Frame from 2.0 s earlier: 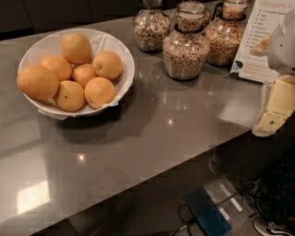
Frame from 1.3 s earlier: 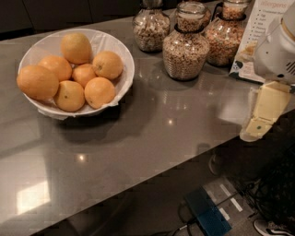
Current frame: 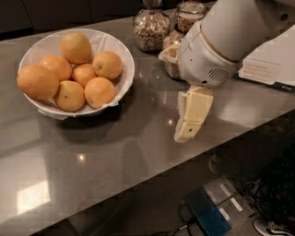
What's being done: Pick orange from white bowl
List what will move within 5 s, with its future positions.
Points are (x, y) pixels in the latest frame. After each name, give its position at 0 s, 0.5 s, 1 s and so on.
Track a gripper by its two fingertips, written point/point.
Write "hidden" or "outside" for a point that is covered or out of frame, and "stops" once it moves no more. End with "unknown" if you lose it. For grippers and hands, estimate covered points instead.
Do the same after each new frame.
robot gripper: (177, 139)/(160, 57) (161, 137)/(141, 54) (136, 137)/(113, 51) (108, 137)/(81, 49) (94, 136)/(66, 47) (86, 135)/(59, 45) (75, 131)/(45, 42) (76, 122)/(47, 38) (79, 116)/(56, 37) (83, 112)/(68, 38) (87, 109)/(80, 38)

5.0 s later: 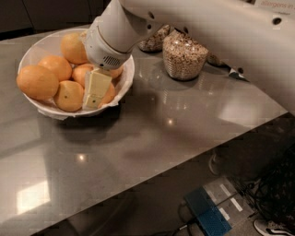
robot gripper: (87, 109)/(80, 38) (77, 109)/(68, 39) (69, 108)/(57, 39) (63, 106)/(48, 38) (55, 103)/(36, 37) (48, 99)/(33, 47) (48, 101)/(30, 46) (47, 105)/(28, 50) (48, 107)/(30, 52) (47, 108)/(31, 56) (41, 106)/(30, 59)

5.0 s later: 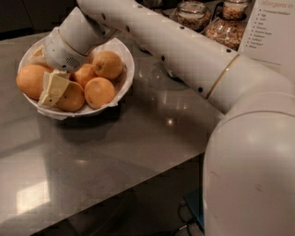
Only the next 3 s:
large orange: (37, 82) (36, 82) (36, 82) (38, 80) (45, 77) (61, 65) (91, 61)
robot gripper: (41, 106)/(30, 59) (38, 100)/(29, 63) (38, 100)/(29, 63) (40, 98)/(32, 60) (52, 98)/(37, 56) (65, 87)/(55, 44) (93, 84)/(84, 40)

